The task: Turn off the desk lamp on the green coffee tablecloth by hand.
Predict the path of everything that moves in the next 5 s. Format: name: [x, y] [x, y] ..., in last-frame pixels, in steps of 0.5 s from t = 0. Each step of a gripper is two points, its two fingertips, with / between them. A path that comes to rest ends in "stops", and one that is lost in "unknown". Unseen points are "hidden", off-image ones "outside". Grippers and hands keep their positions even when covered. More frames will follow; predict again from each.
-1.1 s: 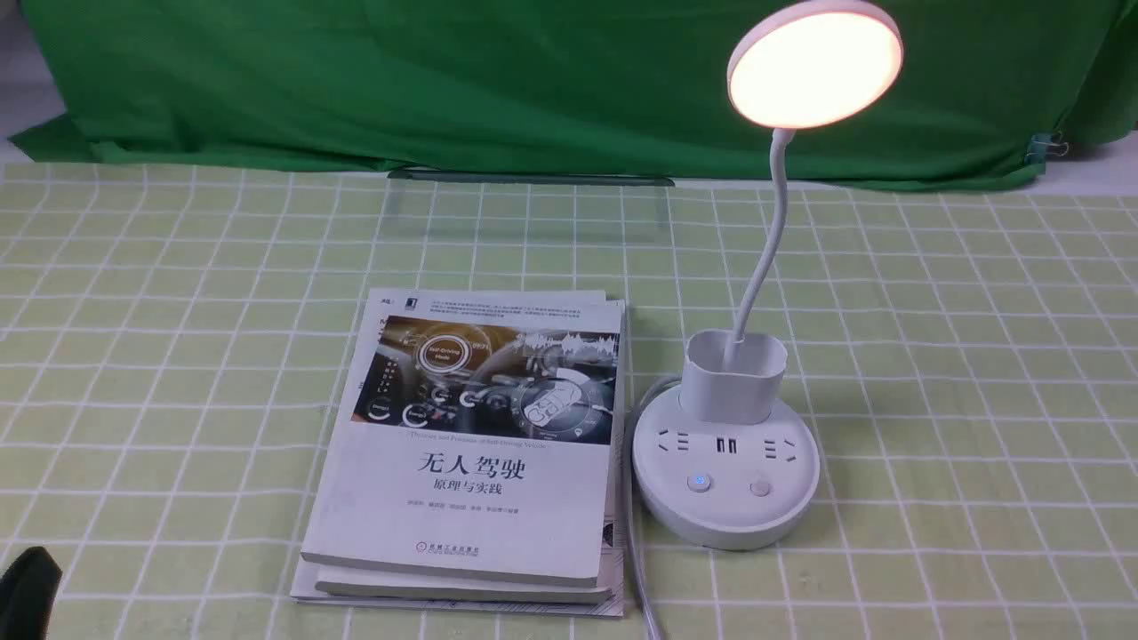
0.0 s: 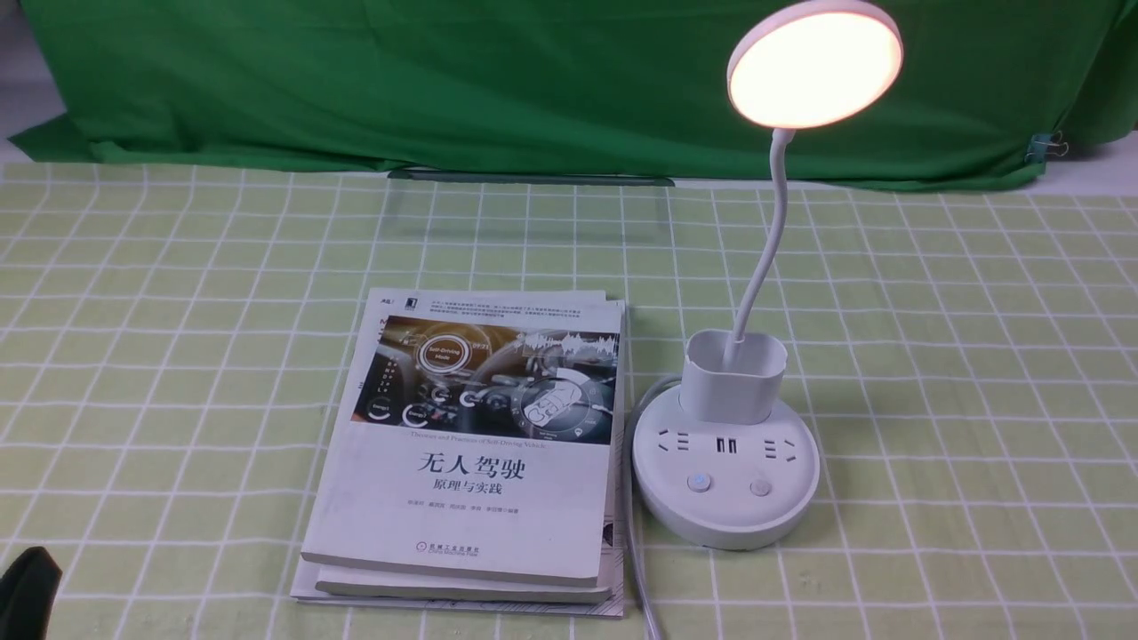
robot's right gripper: outside outside outside [953, 405]/[960, 403] [764, 443]/[769, 441] [737, 431]/[742, 429] [738, 457]/[743, 454] [738, 414]/[743, 411] [732, 447]/[737, 445] [739, 409]/[745, 407] [731, 446]/[736, 443]

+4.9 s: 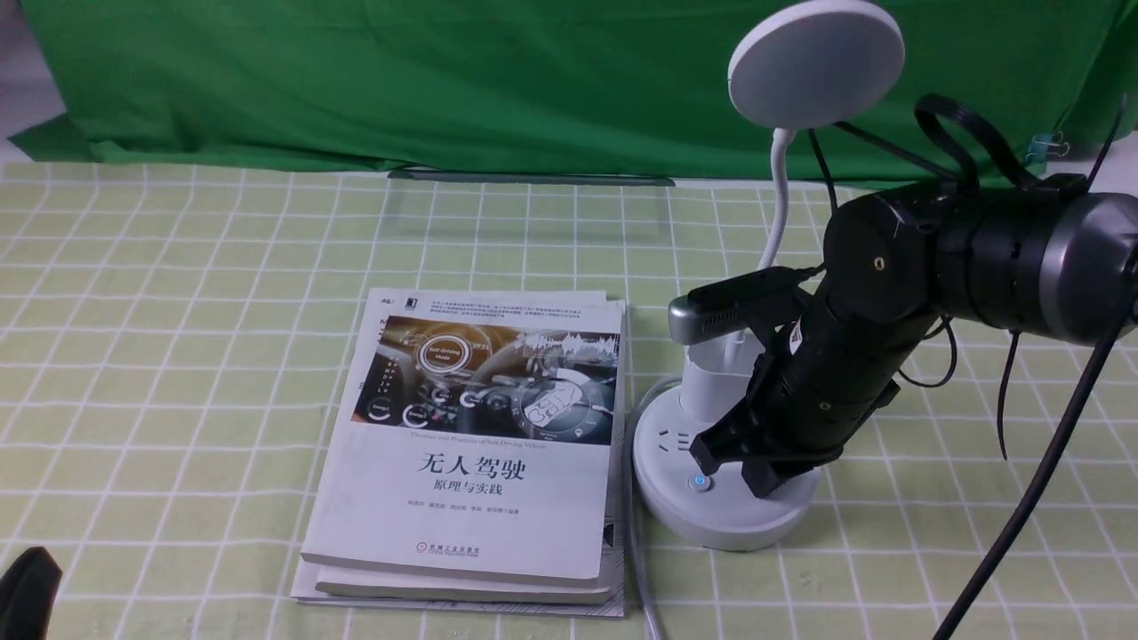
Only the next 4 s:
robot's right gripper: [731, 448]/[736, 445] [792, 417]/[798, 414] [919, 455]/[927, 451] [1112, 385]/[1120, 381] outside outside outside stops

